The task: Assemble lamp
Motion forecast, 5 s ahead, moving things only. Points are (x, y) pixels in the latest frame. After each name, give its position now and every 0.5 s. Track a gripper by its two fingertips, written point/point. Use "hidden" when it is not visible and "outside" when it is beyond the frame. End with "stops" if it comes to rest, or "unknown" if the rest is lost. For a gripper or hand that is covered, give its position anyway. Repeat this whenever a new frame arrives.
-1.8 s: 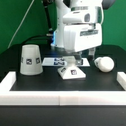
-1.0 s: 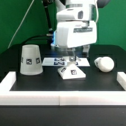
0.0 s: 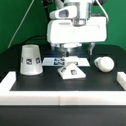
white lamp base: (72, 69) (72, 69) (72, 69) (71, 69) (72, 70) (83, 73) (102, 79) (109, 82) (113, 85) (115, 86) (115, 86)
gripper: (68, 57)/(86, 55) (63, 58)/(82, 57) (62, 61)/(80, 59) (62, 62)/(78, 60) (64, 62)/(77, 61) (73, 65)/(87, 63) (95, 71)/(111, 69) (99, 73)/(116, 71) (106, 79)/(125, 77) (107, 80)/(125, 78) (103, 74)/outside

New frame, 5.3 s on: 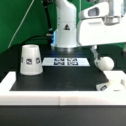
white lamp bulb: (105, 64) (105, 64) (105, 64) (105, 64) (105, 64) (105, 64) (105, 64) (105, 64) (105, 63) (105, 61) (105, 59)
gripper: (100, 61)/(122, 58) (105, 55)/(123, 53) (104, 56)/(122, 54) (104, 59)/(120, 56) (104, 59)/(120, 56) (101, 58)/(118, 55) (101, 59)/(117, 55) (98, 61)/(114, 58) (98, 66)/(114, 62) (98, 67)/(112, 64) (98, 65)/(111, 62)

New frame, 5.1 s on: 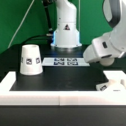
white lamp bulb: (105, 58) (105, 55) (105, 51) (105, 47) (107, 44) (109, 41) (111, 43) (120, 45) (121, 47) (119, 53) (118, 57)
gripper: (98, 61)/(111, 58) (98, 52)/(112, 48) (98, 47)/(113, 44) (97, 48)/(113, 46) (102, 39)/(119, 37) (101, 41)/(118, 40) (100, 43)/(118, 42) (114, 42)/outside (113, 46)/outside (111, 51)/outside (111, 55)/outside

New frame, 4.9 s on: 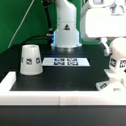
white lamp bulb: (119, 57) (117, 58) stops
gripper: (111, 54)/outside (108, 56)/outside (107, 54)/outside (107, 47)/outside (103, 50)/(124, 49) (106, 54)/outside (107, 55)/outside (107, 55)/outside (108, 53)/outside (108, 53)/outside (107, 54)/outside

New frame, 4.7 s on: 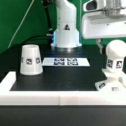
white lamp bulb: (116, 58) (117, 58) (116, 58) (116, 58) (116, 58) (116, 58) (117, 58) (115, 58) (113, 58) (113, 58) (115, 58)
gripper: (106, 53)/outside (107, 54)/outside (110, 53)/(125, 50) (117, 56)/(123, 53) (116, 56)/(119, 53) (116, 56)/(119, 53) (112, 56)/(124, 54) (107, 56)/(125, 54) (102, 55)/(123, 55) (103, 55)/(123, 55) (108, 54)/(122, 56)

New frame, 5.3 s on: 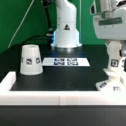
white lamp base: (115, 84) (112, 85) (112, 85) (112, 85) (112, 85) (112, 85) (112, 85) (112, 85) (111, 85) (111, 85) (112, 84)
white lamp bulb: (117, 58) (114, 59) (114, 59) (114, 59) (115, 59) (114, 59) stops
gripper: (113, 54)/(123, 56) (112, 54)/outside (108, 54)/outside (104, 56)/outside (105, 56)/(125, 53) (108, 57)/(119, 54) (116, 58)/(116, 55) (115, 58)/(113, 55) (110, 58)/(113, 55) (106, 58)/(120, 56) (105, 57)/(123, 56)

